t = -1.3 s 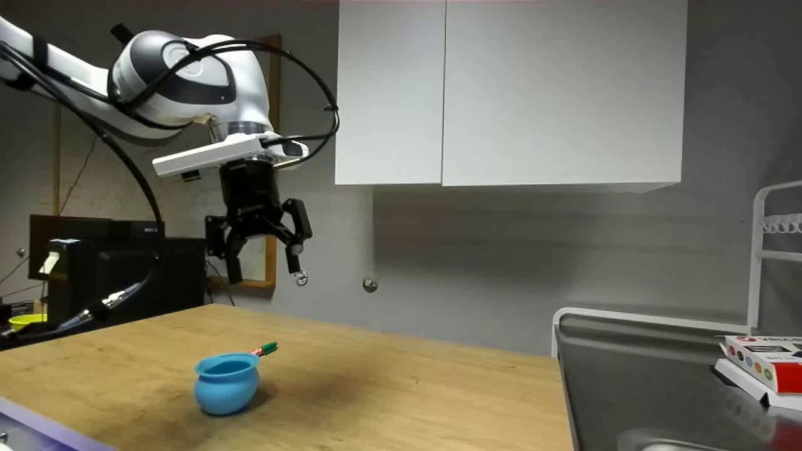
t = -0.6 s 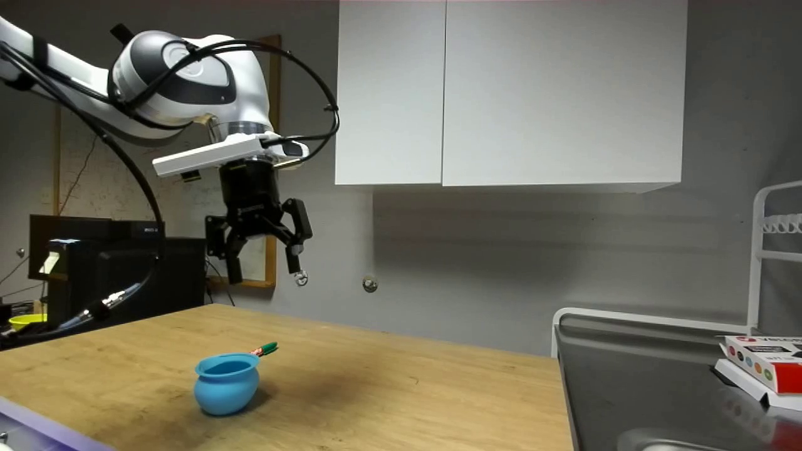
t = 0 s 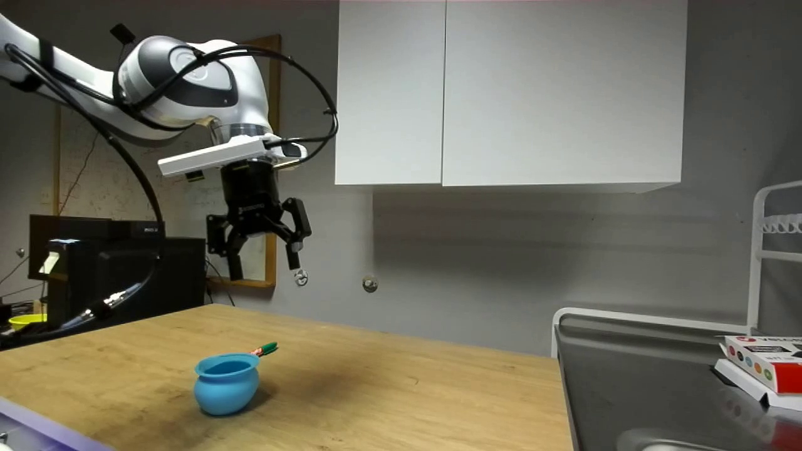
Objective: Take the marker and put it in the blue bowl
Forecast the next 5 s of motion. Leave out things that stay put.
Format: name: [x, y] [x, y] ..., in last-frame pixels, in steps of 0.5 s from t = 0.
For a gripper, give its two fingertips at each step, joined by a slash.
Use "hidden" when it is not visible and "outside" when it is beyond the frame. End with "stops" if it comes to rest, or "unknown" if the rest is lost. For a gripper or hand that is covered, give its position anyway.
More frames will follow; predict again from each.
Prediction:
marker with green cap: [257, 353] [257, 353] [257, 353] [257, 353] [257, 353] [257, 353] [257, 353] [257, 353] [257, 351] [258, 344] [262, 333]
gripper: [293, 270]/[239, 281] [292, 249]/[244, 263] [269, 247]/[226, 258] [259, 269]/[221, 269] [272, 308]/[236, 307] [271, 334]/[236, 332] [272, 349]/[237, 347] [267, 359]/[236, 357] [256, 360]/[247, 360] [268, 345]/[260, 346] [278, 325]/[271, 326]

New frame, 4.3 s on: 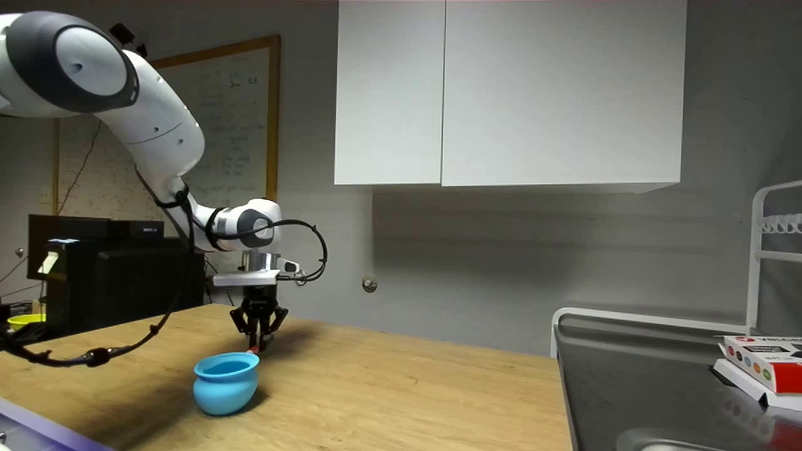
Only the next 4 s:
marker with green cap: [257, 347] [261, 337] [265, 327] [268, 317] [259, 319] [258, 322] [262, 336] [263, 347] [274, 370]
gripper: [261, 353]/[253, 353] [277, 331]/[270, 332] [277, 318]/[271, 319] [269, 322]/[265, 323] [259, 325]/[257, 325] [259, 326]/[257, 326] [262, 343]/[261, 343] [262, 352]/[261, 353] [258, 349]/[258, 350]

